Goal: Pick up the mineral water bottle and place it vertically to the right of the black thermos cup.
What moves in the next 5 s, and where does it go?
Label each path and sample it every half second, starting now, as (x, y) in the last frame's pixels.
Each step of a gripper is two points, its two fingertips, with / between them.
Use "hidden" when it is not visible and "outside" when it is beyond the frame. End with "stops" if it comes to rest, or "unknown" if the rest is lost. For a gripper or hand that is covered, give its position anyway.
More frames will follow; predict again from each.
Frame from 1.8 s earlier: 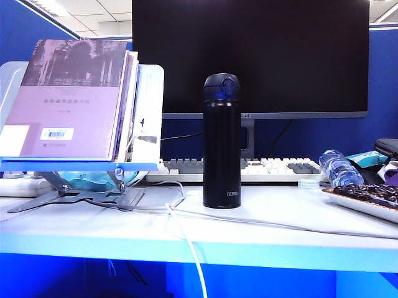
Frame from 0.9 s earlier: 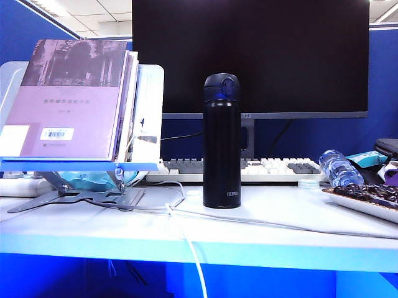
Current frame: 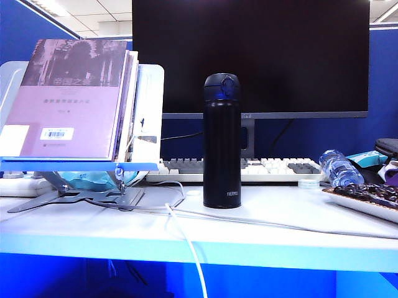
clear plastic water bottle: (340, 169) (340, 169) (340, 169) (340, 169) (340, 169) (340, 169) (340, 169) (342, 169) (342, 168) (338, 162) (320, 114)
robot's right gripper: outside (349, 40)/(356, 42) (317, 83)/(363, 83) (319, 106)/(360, 102) (322, 134)/(361, 128) (325, 143)/(362, 138) (322, 156)/(358, 151) (322, 171)/(357, 165) (326, 168)/(348, 165) (326, 162)/(341, 161) (304, 104)/(318, 104)

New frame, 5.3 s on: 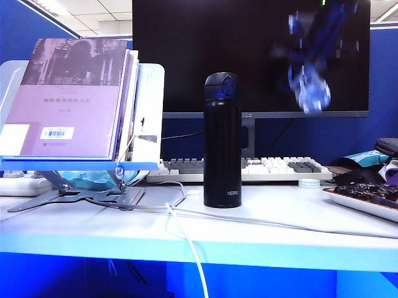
clear plastic water bottle: (309, 86) (313, 14) hidden hidden hidden hidden (335, 32) (321, 65) (305, 106) (295, 124) (285, 129)
robot's right gripper: (295, 74)/(309, 74) outside outside outside outside outside outside (304, 44)/(323, 45) (288, 92)/(306, 90) (274, 101)/(290, 98) (273, 114)/(289, 112)

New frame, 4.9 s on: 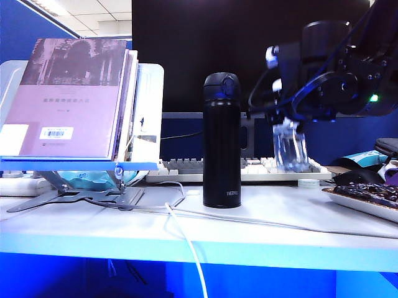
clear plastic water bottle: (287, 127) (280, 136) (276, 139) (272, 140) (267, 146) (265, 154) (262, 154) (260, 146) (263, 153) (268, 154) (269, 154)
robot's right gripper: (275, 109)/(291, 107) (264, 117)/(281, 115) (266, 124)/(283, 121) (259, 123)/(277, 120) (255, 126)/(273, 124) (252, 136)/(270, 134) (248, 136)/(273, 134) (244, 127)/(270, 125) (246, 135)/(274, 131) (242, 135)/(277, 132) (243, 118)/(277, 115)

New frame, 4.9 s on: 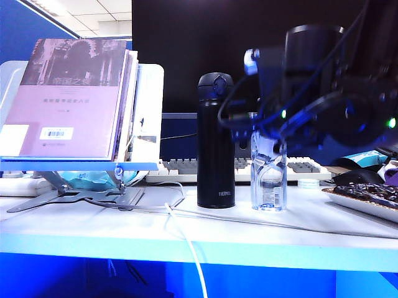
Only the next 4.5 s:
robot's right gripper: (242, 122)/(276, 119) (247, 84)/(284, 81) outside outside outside outside outside outside outside outside

